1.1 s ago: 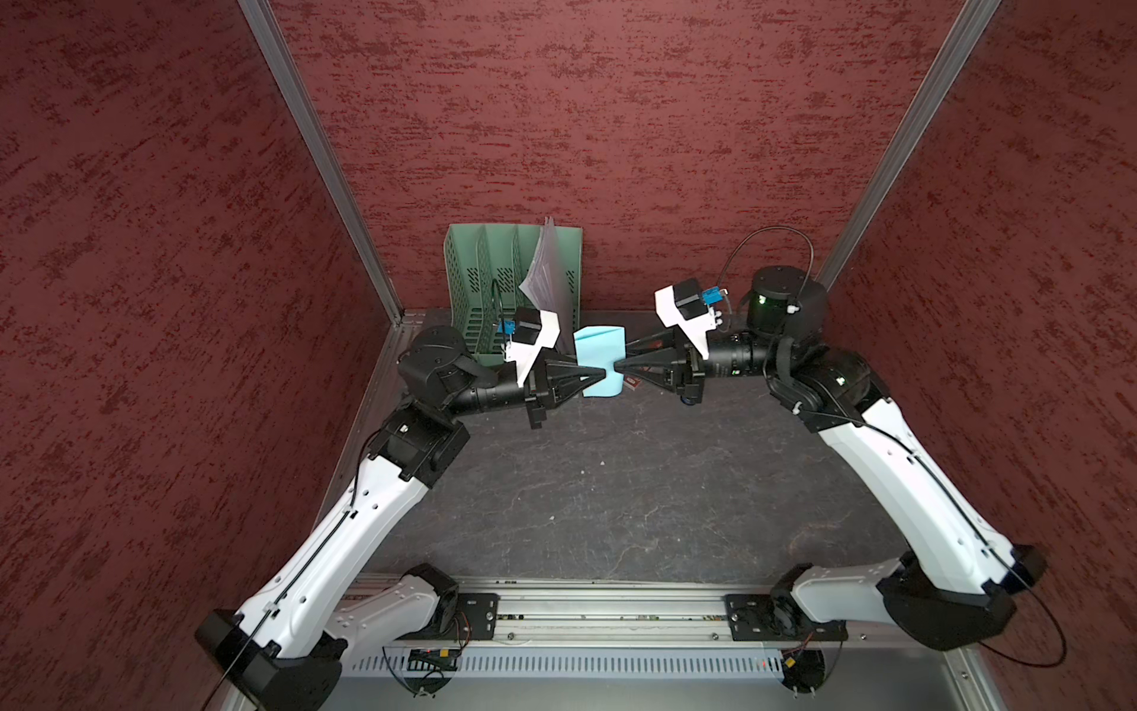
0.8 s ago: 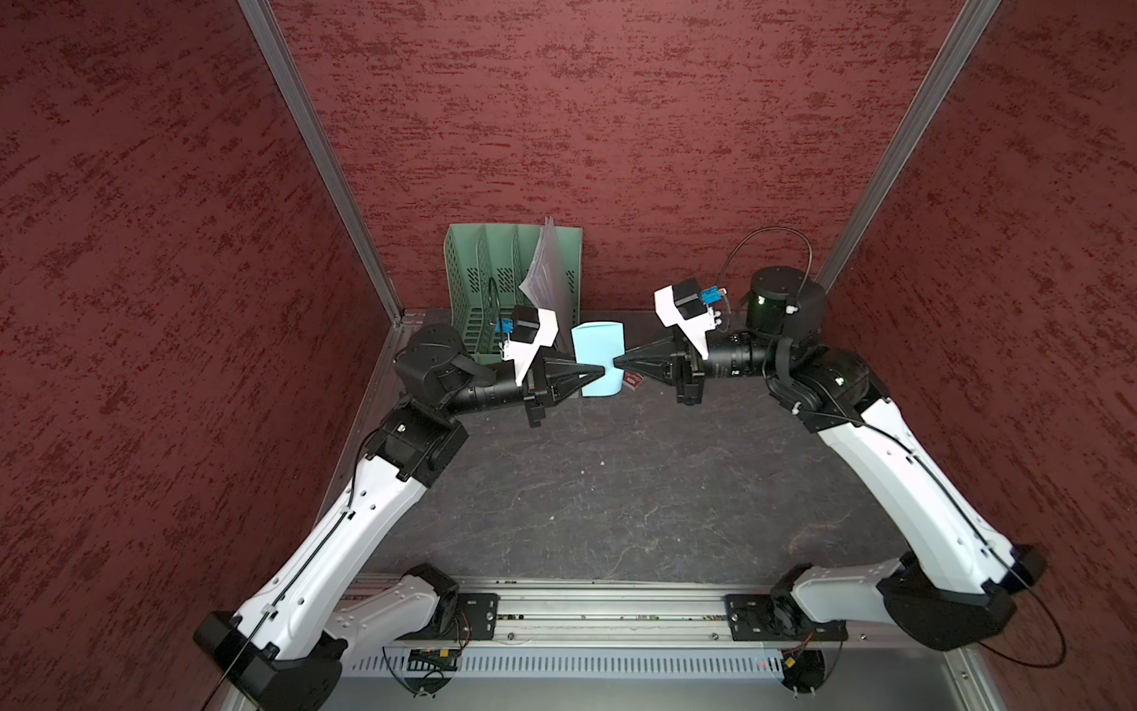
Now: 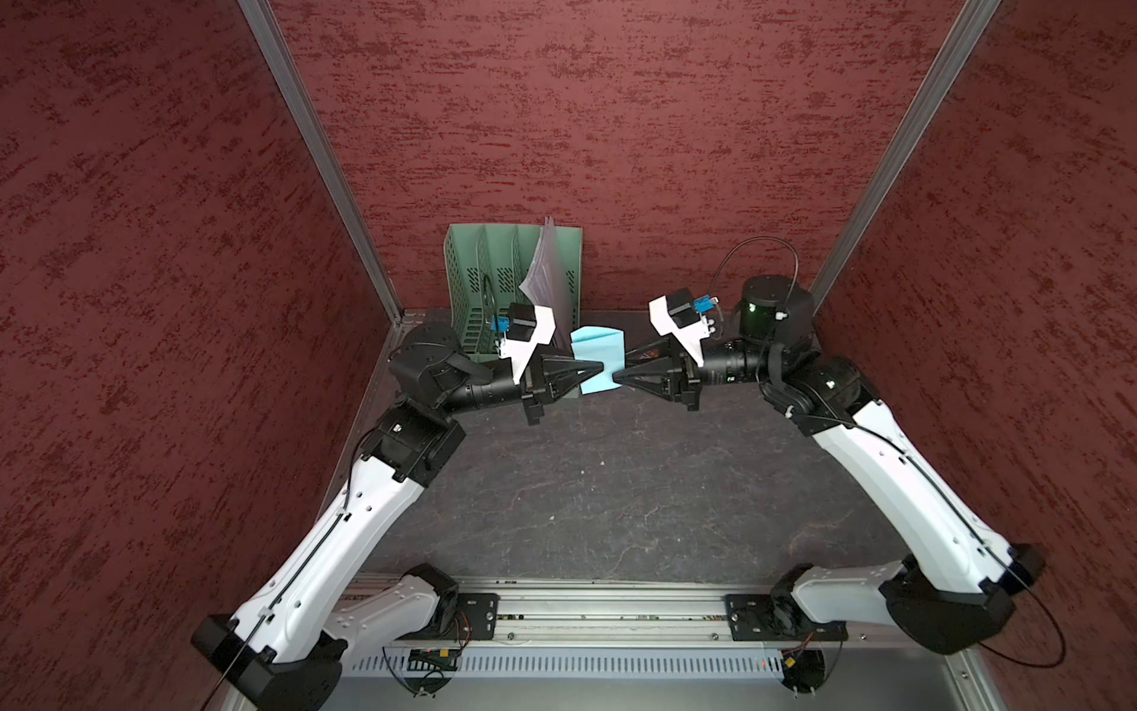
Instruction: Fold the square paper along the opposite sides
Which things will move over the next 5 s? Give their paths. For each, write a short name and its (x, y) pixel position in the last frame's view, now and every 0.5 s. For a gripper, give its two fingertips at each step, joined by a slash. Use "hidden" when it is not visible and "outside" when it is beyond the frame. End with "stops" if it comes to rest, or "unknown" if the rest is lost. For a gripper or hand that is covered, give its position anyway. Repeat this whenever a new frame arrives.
light blue paper: (599, 359) (597, 354) (598, 355) (599, 356) (601, 359) (603, 362) (601, 377) (606, 413) (609, 453) (602, 469) (602, 469)
robot's left gripper: (601, 364)/(601, 365) (600, 362)/(600, 363) (600, 362)/(600, 363) (603, 369)/(604, 370) (607, 370)/(608, 371) (608, 375)/(608, 376) (596, 385)/(596, 386) (614, 420)/(614, 420) (607, 469)/(607, 469) (599, 477)/(625, 469) (561, 470)/(599, 465)
robot's right gripper: (614, 375)/(614, 362) (615, 376)/(615, 374) (618, 390)/(619, 358) (618, 353)/(618, 329) (611, 346)/(612, 335) (614, 353)/(616, 321) (648, 368)/(674, 313) (639, 388)/(672, 355) (657, 393)/(698, 372) stops

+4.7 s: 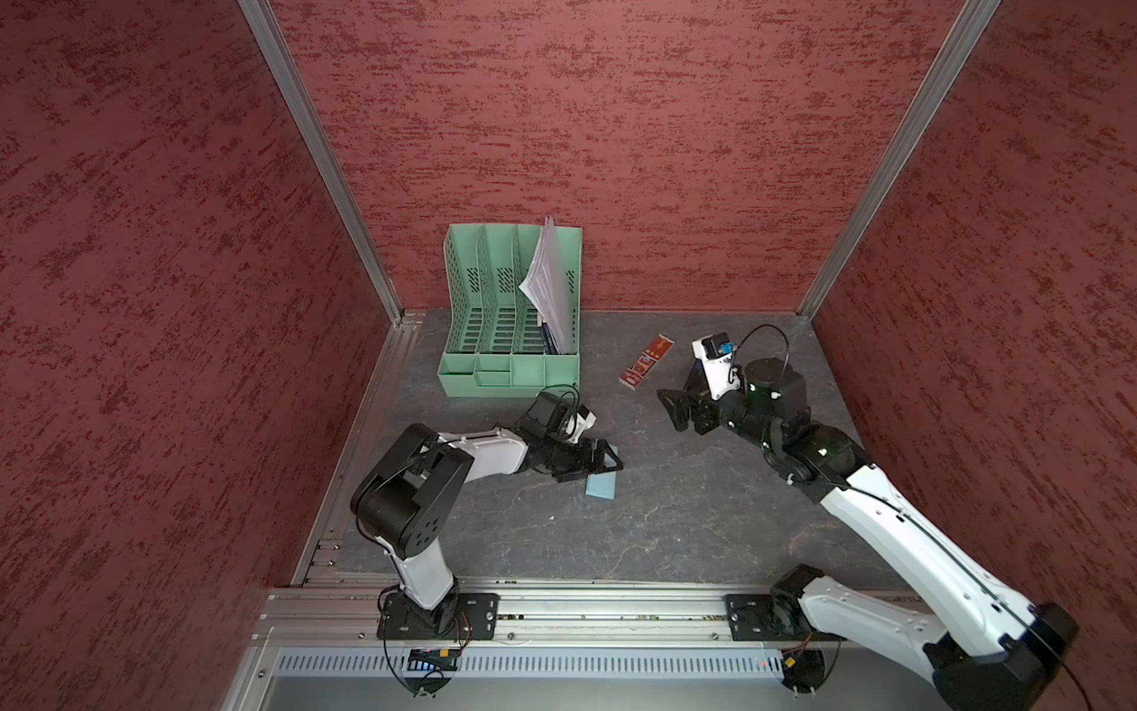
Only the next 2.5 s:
robot's left gripper: (591, 475)/(620, 468) (536, 471)/(577, 467) (458, 400)/(504, 390) (416, 392)/(460, 380) (423, 393)/(468, 385) (440, 397)/(482, 392)
robot's right gripper: (659, 392)/(699, 373) (660, 398)/(699, 381) (700, 383)/(746, 383) (722, 378)/(765, 380) (723, 401)/(765, 403) (727, 399)/(768, 402)

